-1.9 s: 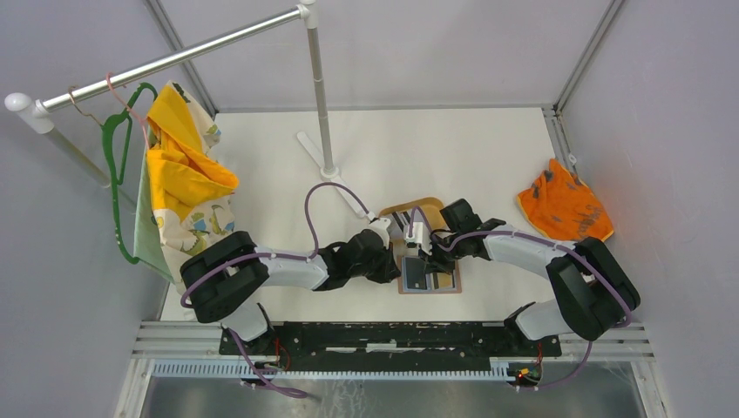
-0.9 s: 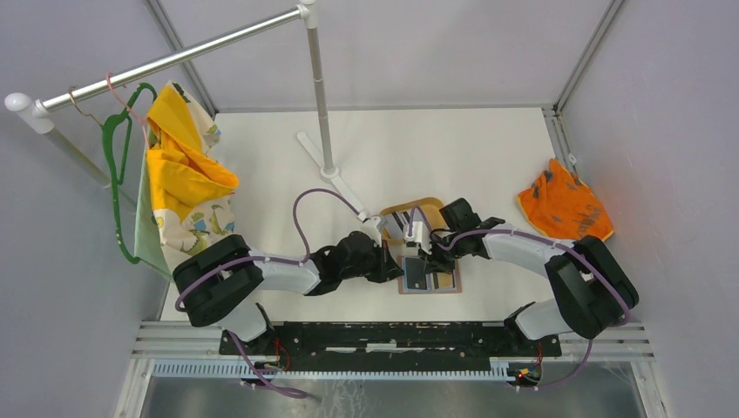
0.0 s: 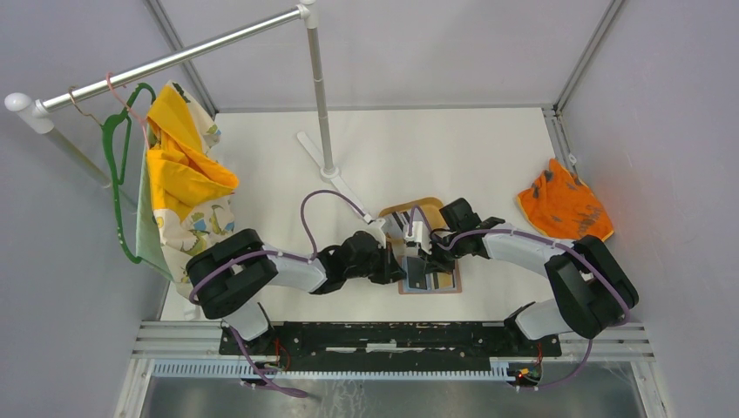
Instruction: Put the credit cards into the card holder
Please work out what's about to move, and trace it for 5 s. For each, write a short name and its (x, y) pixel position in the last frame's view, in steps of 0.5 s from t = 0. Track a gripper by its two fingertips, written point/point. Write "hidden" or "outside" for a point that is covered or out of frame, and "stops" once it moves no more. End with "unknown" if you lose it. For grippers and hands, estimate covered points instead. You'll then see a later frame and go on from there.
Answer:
robot's left gripper: (407, 275)/(407, 275) (410, 274)/(410, 274) (414, 273)/(416, 273) (425, 270)/(430, 271) (431, 273)/(436, 274) (417, 265)/(419, 266) (374, 236)/(393, 241) (364, 232)/(383, 233) (377, 227)/(392, 228) stops
robot's right gripper: (425, 271)/(425, 271) (425, 271)/(425, 270) (431, 261)/(432, 257) (434, 249)/(434, 246) (436, 252)/(436, 248) (438, 259)/(437, 250) (426, 228)/(430, 196) (414, 215)/(427, 204) (410, 215)/(427, 209) (408, 214)/(425, 210) (408, 214)/(421, 212)

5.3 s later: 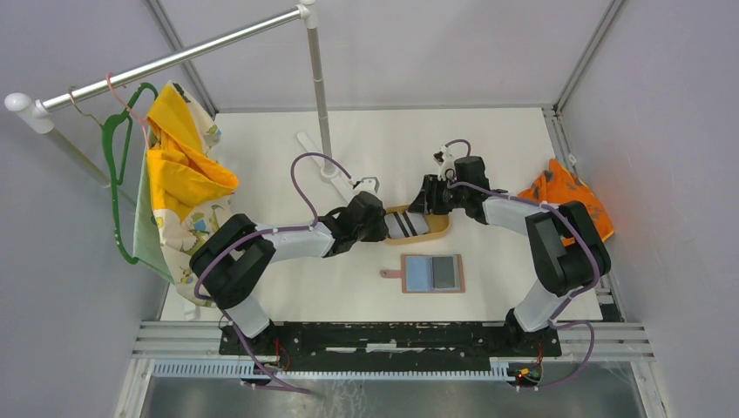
robot's right gripper: (409, 209)/(418, 208) (406, 217)/(414, 216) (410, 218)/(423, 215) (406, 224)/(422, 217) (399, 226)/(414, 220) (401, 224)/(411, 220) (412, 220)/(418, 219) (419, 216)/(423, 215) (427, 220)/(427, 220) stops

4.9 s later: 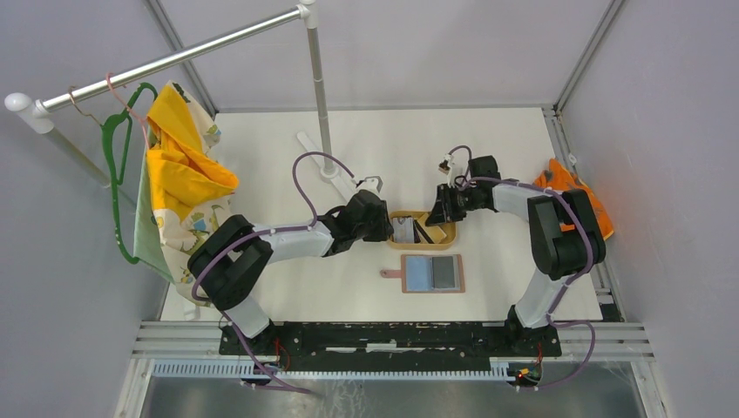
robot's left gripper: (385, 230)/(392, 230) (386, 230)/(393, 231) (386, 231)/(393, 231) (387, 230)/(394, 230) (387, 230)/(394, 230) (387, 229)/(394, 229) (387, 227)/(394, 228) (392, 225)/(408, 230) (410, 231)/(420, 240) (419, 235)/(421, 237) (420, 242)/(420, 242)
robot's right gripper: (427, 223)/(429, 222) (423, 226)/(427, 224) (424, 227)/(424, 227) (420, 225)/(421, 224) (425, 224)/(427, 224) (431, 220)/(433, 220) (439, 215)/(439, 215) (446, 199)/(446, 199) (430, 216)/(430, 216) (420, 226)/(420, 226) (419, 231)/(419, 231)

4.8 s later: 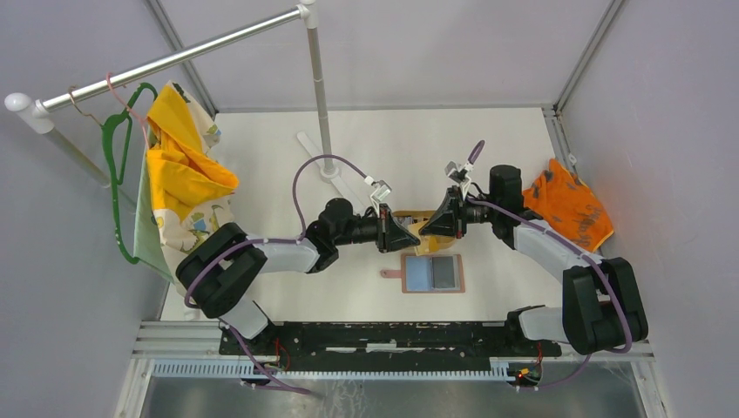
pink-brown card holder: (433, 274) (433, 274) (433, 274) (433, 274) (433, 274) (433, 274) (429, 275) (420, 277) stops
gold credit card: (425, 237) (420, 236) (412, 234) (409, 238) (402, 261) (403, 272) (406, 274) stops
robot's left gripper: (419, 241)/(420, 241) (417, 240)/(417, 240) (407, 236)/(408, 237) (405, 234)/(405, 234) (395, 257)/(395, 257) (396, 268)/(396, 268) stops
robot's right gripper: (419, 230)/(419, 230) (419, 235)/(418, 225) (417, 238)/(417, 238) (416, 243)/(416, 239) (451, 258)/(448, 236) (469, 264)/(465, 251) (460, 265)/(454, 253) (449, 269)/(443, 257) stops

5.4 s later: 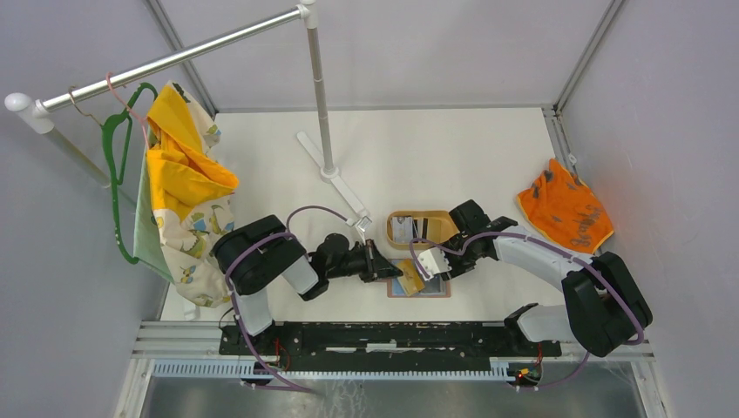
gold credit card: (410, 277) (411, 284) (412, 287) (417, 288) (419, 288) hidden hidden hidden (426, 272) stops
robot's left gripper: (402, 273)/(402, 273) (403, 279)/(403, 279) (404, 282)/(404, 282) (409, 281)/(409, 281) (410, 282)/(411, 282) (410, 282)/(412, 281) (410, 282)/(413, 280) (408, 278)/(412, 277) (389, 260)/(396, 261) (367, 288)/(379, 290) (375, 315)/(386, 316)
robot's right gripper: (449, 269)/(443, 257) (446, 270)/(440, 258) (441, 270)/(435, 259) (438, 271)/(432, 259) (438, 267)/(432, 252) (403, 292)/(403, 292) (401, 294)/(401, 294) (410, 288)/(410, 288) (417, 284)/(415, 281) (439, 270)/(436, 262) (443, 269)/(440, 262)

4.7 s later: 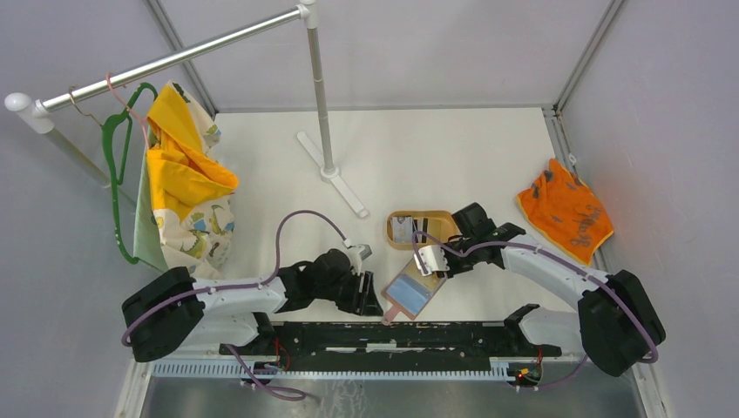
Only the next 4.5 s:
pink-brown card holder: (416, 285) (416, 285) (418, 281) (420, 274) (424, 267) stops
robot's left gripper: (369, 308)/(382, 312) (382, 318)/(389, 318) (390, 317)/(390, 317) (388, 289)/(388, 289) (414, 262)/(414, 262) (432, 268)/(444, 271) (435, 256)/(441, 259) (426, 271)/(429, 271) (410, 263)/(419, 265) (402, 267)/(417, 266)
robot's right gripper: (442, 269)/(440, 261) (443, 270)/(440, 262) (443, 270)/(441, 263) (445, 262)/(444, 253) (450, 243)/(452, 234) (451, 234)/(453, 225) (444, 266)/(442, 255) (427, 273)/(425, 270) (436, 272)/(435, 269) (437, 272)/(436, 269)

